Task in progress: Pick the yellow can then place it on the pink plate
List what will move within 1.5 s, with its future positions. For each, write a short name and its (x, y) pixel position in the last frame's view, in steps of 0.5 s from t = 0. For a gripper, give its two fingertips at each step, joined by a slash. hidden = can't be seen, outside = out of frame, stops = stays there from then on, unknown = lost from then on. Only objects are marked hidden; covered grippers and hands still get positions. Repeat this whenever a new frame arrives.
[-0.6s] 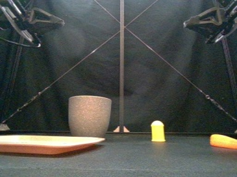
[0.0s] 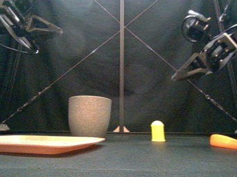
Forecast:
robot's right gripper: (182, 61)/(181, 61) (164, 76)/(163, 85) (157, 98)/(159, 103) (156, 106)/(157, 110)

